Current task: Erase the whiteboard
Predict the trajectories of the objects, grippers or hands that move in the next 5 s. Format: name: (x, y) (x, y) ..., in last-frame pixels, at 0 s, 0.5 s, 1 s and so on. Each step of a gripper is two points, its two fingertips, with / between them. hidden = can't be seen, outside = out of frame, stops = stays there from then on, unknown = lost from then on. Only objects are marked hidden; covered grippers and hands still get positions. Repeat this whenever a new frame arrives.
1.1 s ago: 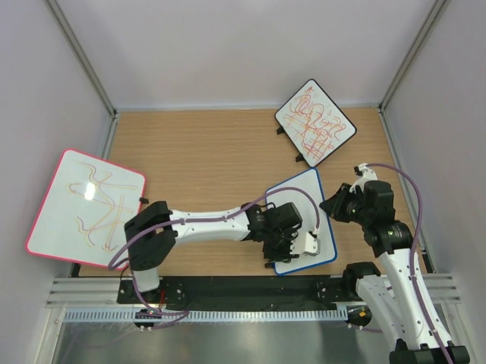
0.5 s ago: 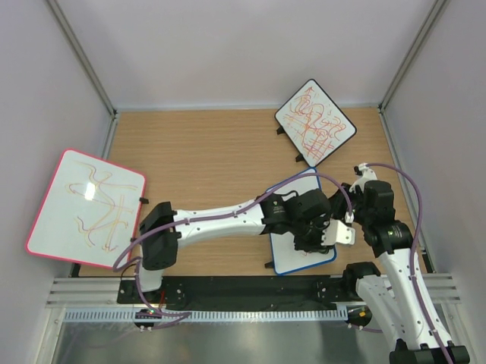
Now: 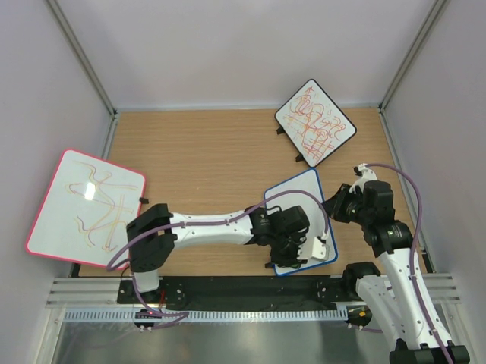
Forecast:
green bone-shaped eraser: hidden hidden hidden hidden (269, 197) (251, 192) (224, 198) (213, 201) stops
robot's left gripper: (291, 260)/(290, 266) (292, 256)/(291, 262) (297, 223)/(297, 229) (268, 200)/(270, 205) (274, 193)/(275, 199) (250, 192)/(252, 197) (223, 196)/(226, 200) (212, 199)/(215, 203) (212, 199)/(215, 203) (211, 197)/(217, 204) (208, 189)/(223, 207)
robot's right gripper: (321, 205)/(323, 206) (321, 204)/(323, 204) (322, 204)/(324, 204) (322, 203)/(324, 204) (320, 204)/(322, 204) (318, 210)/(320, 210) (318, 210)/(320, 211) (319, 208)/(322, 210) (315, 207)/(326, 212) (313, 206)/(329, 212) (312, 204)/(332, 213)

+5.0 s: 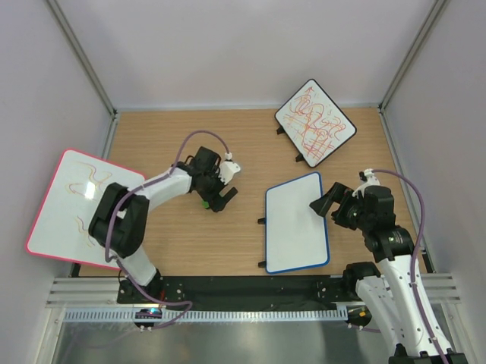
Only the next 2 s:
robot's left gripper: (208, 190)/(223, 208) (188, 172)/(207, 190) (143, 194)/(169, 203) (145, 202)/(171, 210) (146, 201)/(171, 209)
robot's right gripper: (311, 204)/(332, 213) (322, 185)/(345, 198) (372, 183)/(390, 207) (368, 194)/(387, 216) (366, 191)/(385, 213)

